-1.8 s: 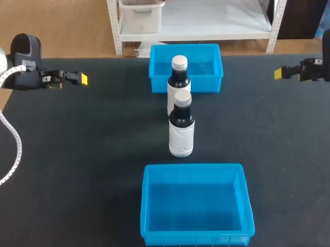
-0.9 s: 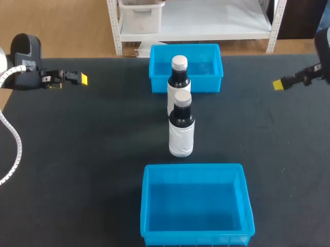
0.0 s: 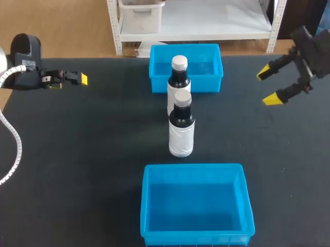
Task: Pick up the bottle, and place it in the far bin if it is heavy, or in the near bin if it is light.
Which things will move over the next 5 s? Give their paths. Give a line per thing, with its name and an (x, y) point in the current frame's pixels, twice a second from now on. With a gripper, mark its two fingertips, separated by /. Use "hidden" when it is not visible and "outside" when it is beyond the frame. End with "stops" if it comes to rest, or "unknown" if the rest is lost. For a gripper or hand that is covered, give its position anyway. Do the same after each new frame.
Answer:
dark bottle with white label: (181, 125) (181, 125) (181, 125) (181, 125) (181, 125) (181, 125) (182, 125) (182, 125) (184, 123) (193, 110) (216, 96)
robot's right gripper: (264, 102)/(258, 79) (242, 112)/(234, 89) (215, 121)/(211, 97) (199, 121)/(194, 97) (186, 122)/(184, 99) (178, 123)/(176, 100) (177, 121)/(175, 102) (177, 117)/(176, 106) (177, 117)/(177, 106) (184, 101)/(183, 89) (209, 84)/(209, 73)

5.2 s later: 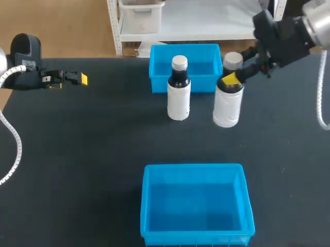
dark bottle with white label: (229, 92) (253, 91) (255, 79) (253, 64) (251, 49) (234, 37) (213, 32) (195, 37) (183, 40) (175, 43) (170, 47)
robot's right gripper: (223, 81)/(223, 70) (250, 79)/(251, 68) (259, 81)/(260, 70) (261, 69)/(262, 58) (251, 40)/(251, 30) (232, 21)/(233, 12) (210, 18)/(211, 10) (189, 24)/(191, 16) (175, 28)/(177, 20) (167, 31)/(169, 24) (163, 35)/(166, 27)

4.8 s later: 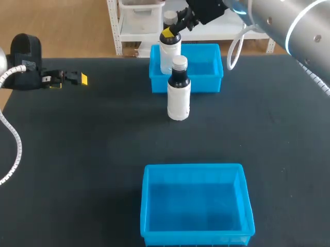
dark bottle with white label: (170, 45) (170, 49) (170, 54) stops
robot's right gripper: (164, 34)/(166, 26) (163, 39)/(166, 31) (164, 43)/(167, 36) (164, 44)/(167, 37) (172, 46)/(179, 31) (210, 47)/(212, 35) (228, 54)/(225, 41) (217, 74)/(211, 59) (203, 80)/(201, 63) (188, 85)/(188, 65) (182, 87)/(182, 67)

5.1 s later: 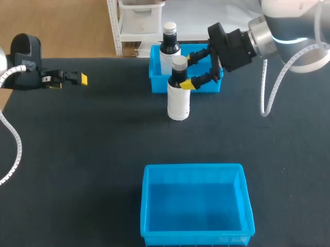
dark bottle with white label: (179, 90) (179, 90) (179, 90) (180, 88) (182, 83) (187, 74) (205, 61) (235, 64) (265, 69) (275, 73) (272, 81)
robot's right gripper: (181, 86)/(181, 67) (177, 85)/(177, 66) (175, 84)/(175, 66) (174, 80)/(174, 70) (174, 78)/(173, 69) (181, 62)/(181, 53) (200, 47)/(200, 38) (231, 49)/(233, 40) (263, 54)/(267, 46) (274, 58)/(278, 49) (271, 67)/(273, 57)

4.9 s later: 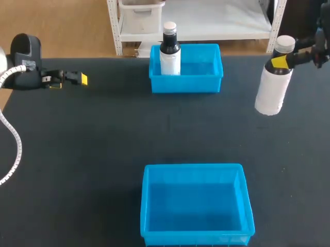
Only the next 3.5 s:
dark bottle with white label: (275, 78) (259, 93) (232, 112) (207, 134) (188, 151) (178, 162) (174, 168) (173, 171)
robot's right gripper: (273, 63)/(276, 54) (256, 79)/(258, 68) (226, 102)/(225, 88) (203, 125)/(200, 111) (182, 139)/(178, 126) (173, 152)/(167, 140) (169, 161)/(162, 148) (168, 162)/(161, 150)

